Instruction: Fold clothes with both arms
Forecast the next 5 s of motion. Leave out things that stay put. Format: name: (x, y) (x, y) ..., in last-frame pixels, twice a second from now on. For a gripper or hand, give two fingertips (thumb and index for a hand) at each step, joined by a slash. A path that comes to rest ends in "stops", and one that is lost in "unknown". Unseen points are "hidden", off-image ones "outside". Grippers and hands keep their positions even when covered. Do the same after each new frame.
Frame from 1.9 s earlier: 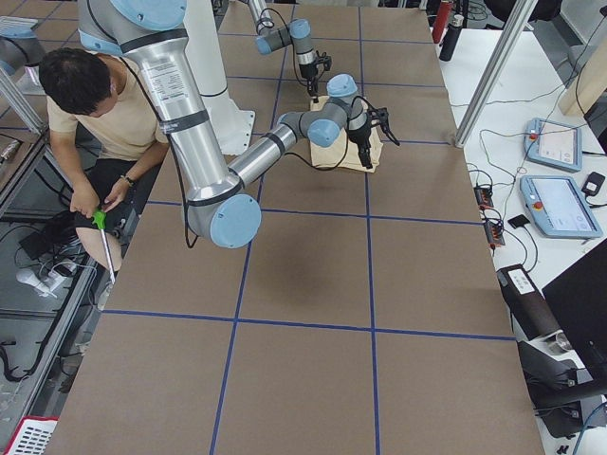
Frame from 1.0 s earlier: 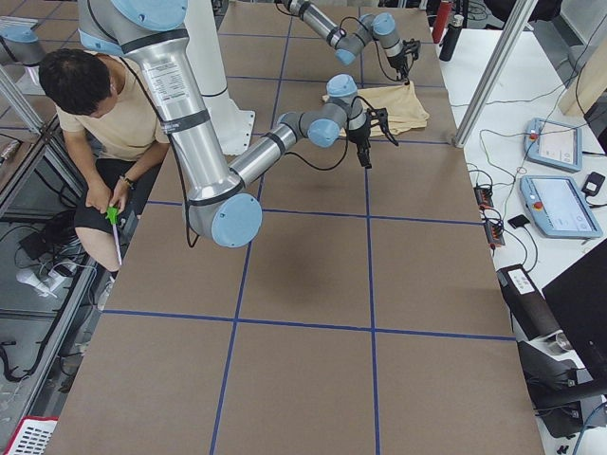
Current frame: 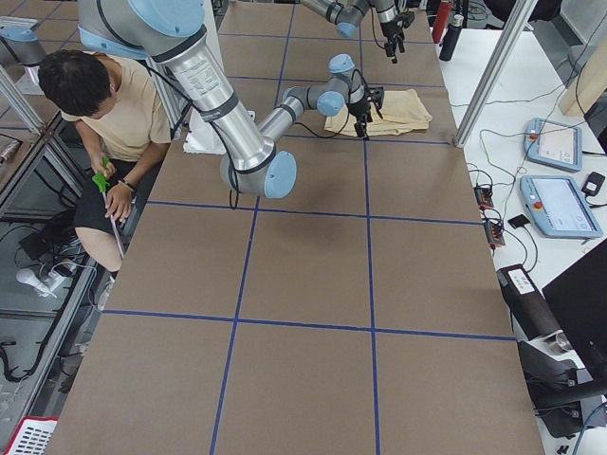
pale yellow shirt: (378, 113) (378, 113) (378, 113) (378, 113) (378, 113) (370, 119) (361, 125) (353, 131) (351, 133) stops
green-handled grabber stick: (113, 222) (116, 215) (120, 207) (122, 202) (121, 203) (121, 201) (121, 199) (121, 198) (121, 200) (121, 202) (118, 211)
hand on the left: (107, 172)/(102, 179) (110, 168)/(105, 176) (112, 165)/(107, 174) (113, 162)/(109, 171) (112, 160)/(108, 169) (112, 159)/(108, 168) (113, 159)/(107, 167) (113, 159)/(107, 167) (113, 160)/(107, 168) (114, 162)/(107, 170) (114, 166)/(108, 173)
hand on the right: (108, 203)/(108, 216) (112, 206)/(115, 220) (115, 210)/(123, 224) stops
robot's right gripper: (370, 124)/(367, 141) (365, 122)/(361, 135) (364, 127)/(362, 135) (363, 129)/(361, 136) (362, 132)/(361, 136) (360, 133)/(360, 134) (347, 140)/(347, 140) (325, 151)/(325, 152) (322, 154)/(322, 154) (323, 157)/(323, 157) (332, 142)/(331, 150)

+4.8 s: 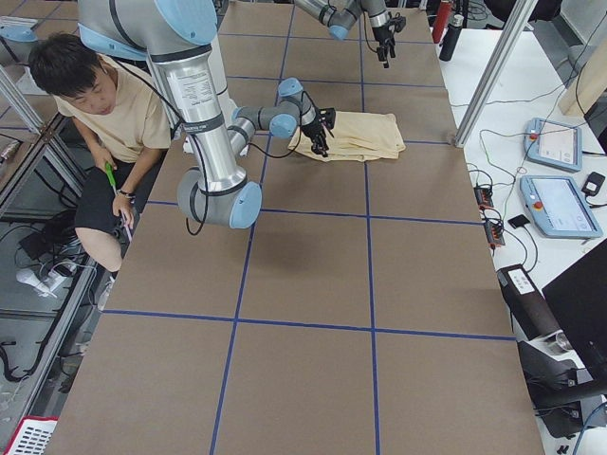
green-handled grabber stick: (120, 204) (116, 220) (112, 234) (111, 235) (113, 233) (115, 230) (115, 229) stops
hand on the left: (114, 163)/(107, 171) (115, 169)/(108, 176) (117, 174)/(109, 181) (117, 174)/(109, 182) (117, 174)/(109, 183) (116, 173)/(108, 183) (116, 171)/(108, 182) (115, 167)/(107, 178) (114, 164)/(107, 174) stops
hand on the right: (116, 212)/(126, 226) (111, 209)/(120, 221) (106, 206)/(114, 216) (105, 204)/(113, 215) (106, 202)/(112, 213) (107, 199)/(112, 209) (107, 196)/(112, 207) (107, 192)/(109, 204) (106, 187)/(105, 202) stops
robot's left gripper: (393, 59)/(386, 69) (393, 59)/(386, 69) (393, 59)/(386, 69) (392, 59)/(386, 69) (392, 60)/(385, 70) (392, 60)/(385, 70) (391, 61)/(385, 70) (391, 61)/(385, 70) (376, 64)/(372, 69) (340, 82)/(338, 88) (314, 101)/(313, 109)
robot's right gripper: (326, 152)/(325, 157) (338, 131)/(335, 144) (341, 135)/(340, 143) (341, 138)/(341, 143) (342, 141)/(342, 141) (344, 152)/(344, 152) (345, 161)/(345, 163) (346, 144)/(346, 156) (341, 131)/(340, 149) (334, 137)/(332, 156) (334, 138)/(332, 158)

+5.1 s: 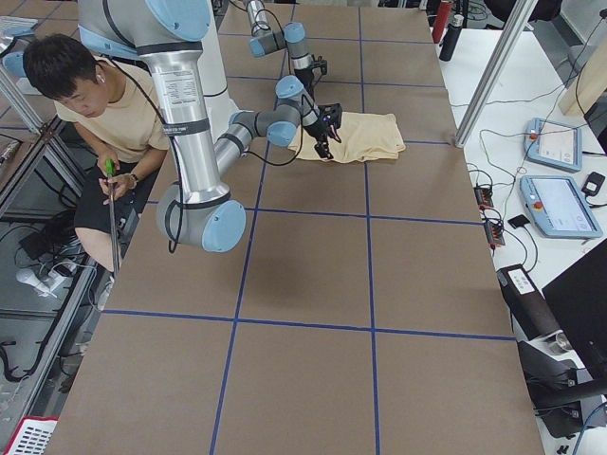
green-handled grabber stick: (113, 226) (112, 230) (111, 234) (101, 239) (92, 242) (84, 239) (79, 233) (74, 228) (72, 226) (72, 226) (96, 221)
hand on the left: (115, 162)/(106, 173) (117, 168)/(107, 178) (118, 172)/(108, 181) (111, 161)/(104, 171) (113, 148)/(112, 160) (123, 138)/(127, 151) (125, 138)/(128, 151) (127, 138)/(130, 152) (131, 137)/(135, 150) (136, 136)/(141, 148) (115, 142)/(117, 155)
hand on the right: (107, 183)/(103, 202) (106, 189)/(107, 204) (105, 194)/(110, 205) (104, 186)/(107, 196) (102, 180)/(104, 190) (100, 178)/(102, 188) (97, 176)/(100, 186) (95, 174)/(98, 185) (94, 173)/(98, 184) (93, 173)/(98, 184) (98, 179)/(101, 189)
robot's left gripper: (313, 102)/(312, 110) (309, 108)/(308, 115) (305, 112)/(305, 117) stops
robot's right gripper: (334, 138)/(332, 158) (333, 138)/(331, 158) (333, 139)/(331, 158) (332, 139)/(331, 158) (332, 137)/(329, 156) (357, 131)/(355, 147) (377, 140)/(379, 150) (379, 142)/(381, 150) (373, 143)/(375, 149) (371, 146)/(373, 152) (368, 149)/(370, 153)

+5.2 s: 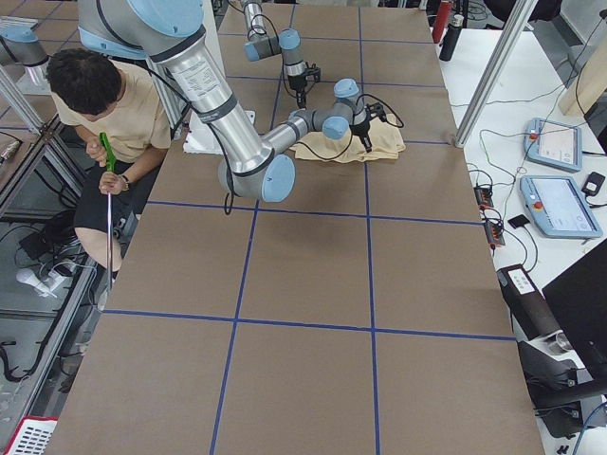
pale yellow shirt: (348, 136) (348, 136) (348, 136) (348, 136) (348, 136) (348, 136) (348, 136) (349, 136) (349, 136) (350, 136) (334, 132)
hand on the left: (102, 146)/(103, 159) (101, 144)/(102, 157) (100, 142)/(100, 154) (99, 140)/(99, 152) (93, 151)/(92, 162) (88, 162)/(85, 172) (84, 165)/(81, 176) (85, 165)/(81, 176) (87, 164)/(84, 176) (89, 164)/(86, 176) (93, 163)/(90, 176)
robot's left gripper: (305, 115)/(305, 115) (305, 115)/(305, 116) (305, 115)/(305, 115) (305, 115)/(305, 115) (305, 115)/(305, 115) (305, 115)/(305, 115) (305, 115)/(305, 115) (305, 115)/(305, 115) (305, 115)/(305, 115) (305, 114)/(305, 115) (299, 102)/(299, 103)
robot's right gripper: (369, 151)/(369, 151) (370, 152)/(370, 152) (368, 159)/(368, 160) (360, 140)/(361, 152) (326, 130)/(320, 146) (308, 135)/(300, 149) (303, 140)/(295, 151) (301, 143)/(296, 152) (300, 146)/(298, 149) (302, 146)/(302, 146) (302, 132)/(301, 133)

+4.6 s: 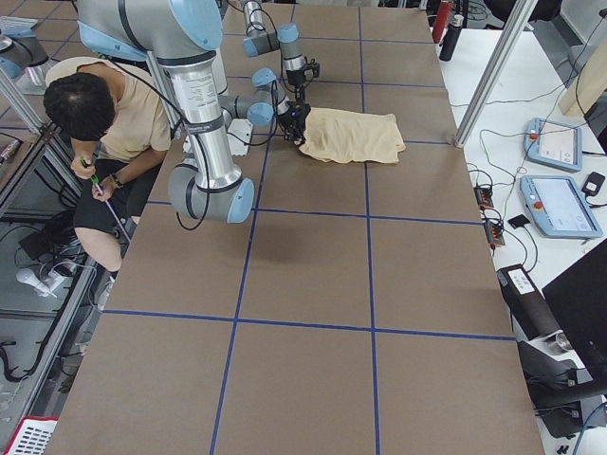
pale yellow shirt: (350, 136) (327, 130) (307, 125) (315, 130) (321, 131) (326, 131) (329, 132) stops
hand on the left: (90, 164)/(87, 176) (94, 163)/(92, 175) (97, 161)/(96, 174) (96, 163)/(97, 175) (98, 161)/(99, 173) (100, 154)/(101, 166) (100, 149)/(101, 161) (101, 165)/(102, 176) (102, 166)/(103, 177) (104, 169)/(107, 180) (107, 172)/(111, 183)
robot's left gripper: (304, 113)/(304, 113) (296, 96)/(296, 96) (278, 78)/(278, 78) (299, 91)/(299, 91) (321, 95)/(321, 96) (338, 101)/(338, 101) (345, 103)/(345, 103) (349, 99)/(348, 105) (359, 81)/(353, 91) stops
robot's right gripper: (304, 143)/(304, 143) (296, 126)/(295, 127) (274, 110)/(274, 110) (312, 121)/(312, 122) (340, 130)/(340, 130) (346, 130)/(345, 130) (346, 131)/(346, 131) (348, 132)/(346, 138) (343, 117)/(339, 133) (331, 124)/(329, 138) (344, 130)/(342, 143)

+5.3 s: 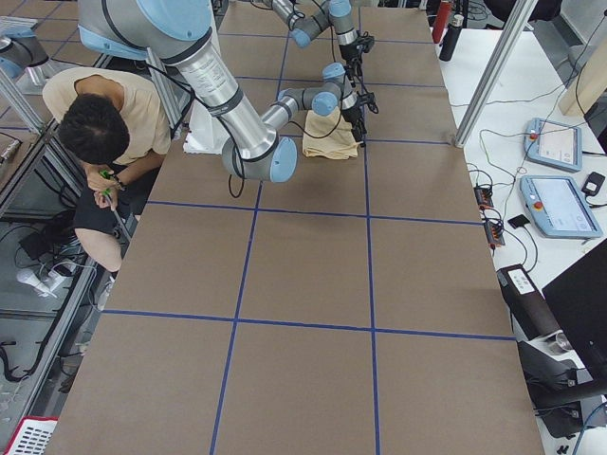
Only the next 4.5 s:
hand on the left: (109, 173)/(114, 185) (108, 180)/(111, 191) (108, 187)/(108, 197) (107, 193)/(104, 204) outside outside outside outside outside outside
hand on the right: (99, 196)/(106, 206) (101, 193)/(107, 204) (104, 191)/(109, 202) (107, 188)/(110, 200) (110, 187)/(110, 199) stops
robot's left gripper: (360, 78)/(353, 88) (359, 77)/(353, 87) (352, 65)/(346, 74) (345, 34)/(338, 44) outside/(342, 3) outside outside outside stops
robot's right gripper: (361, 133)/(360, 145) (376, 131)/(376, 144) (380, 132)/(381, 147) (371, 161)/(374, 179) (345, 229)/(353, 254) (300, 276)/(301, 310) (294, 289)/(294, 323) (294, 288)/(296, 320) (290, 292)/(292, 324) (289, 294)/(291, 326)

